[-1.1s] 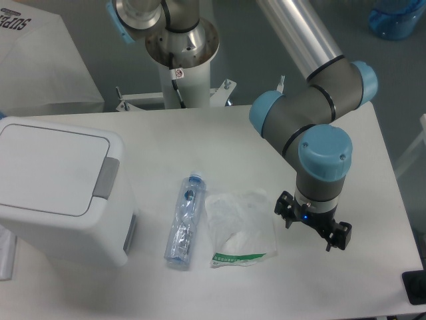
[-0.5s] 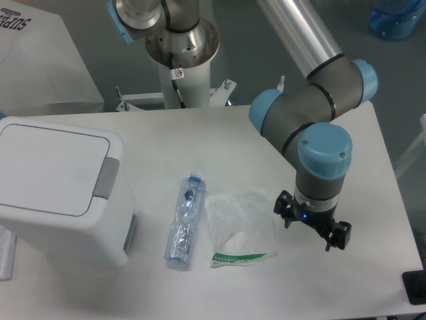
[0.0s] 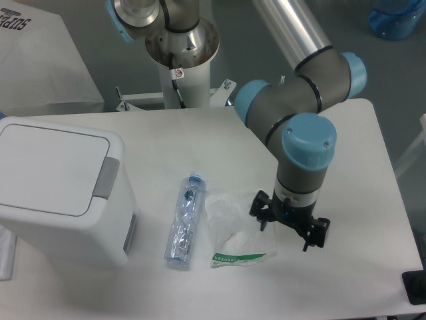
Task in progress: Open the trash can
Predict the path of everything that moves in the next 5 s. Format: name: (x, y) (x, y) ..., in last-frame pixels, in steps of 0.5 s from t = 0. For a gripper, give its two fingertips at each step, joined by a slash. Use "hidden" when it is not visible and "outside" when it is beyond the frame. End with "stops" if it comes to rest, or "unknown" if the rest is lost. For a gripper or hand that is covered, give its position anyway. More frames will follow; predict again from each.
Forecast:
white trash can lid: (51, 169) (51, 169) (51, 169) (51, 169) (51, 169) (51, 169) (51, 169) (51, 169) (4, 128) (2, 141) (2, 141)
gripper: (305, 247)/(266, 228) (261, 242)/(217, 227) (201, 226)/(151, 210) (157, 202)/(107, 182) (158, 203)/(109, 184) (156, 196)/(109, 177) (156, 200)/(109, 181) (156, 201)/(109, 182) (156, 201)/(110, 183) (157, 202)/(109, 182) (227, 232)/(180, 217)

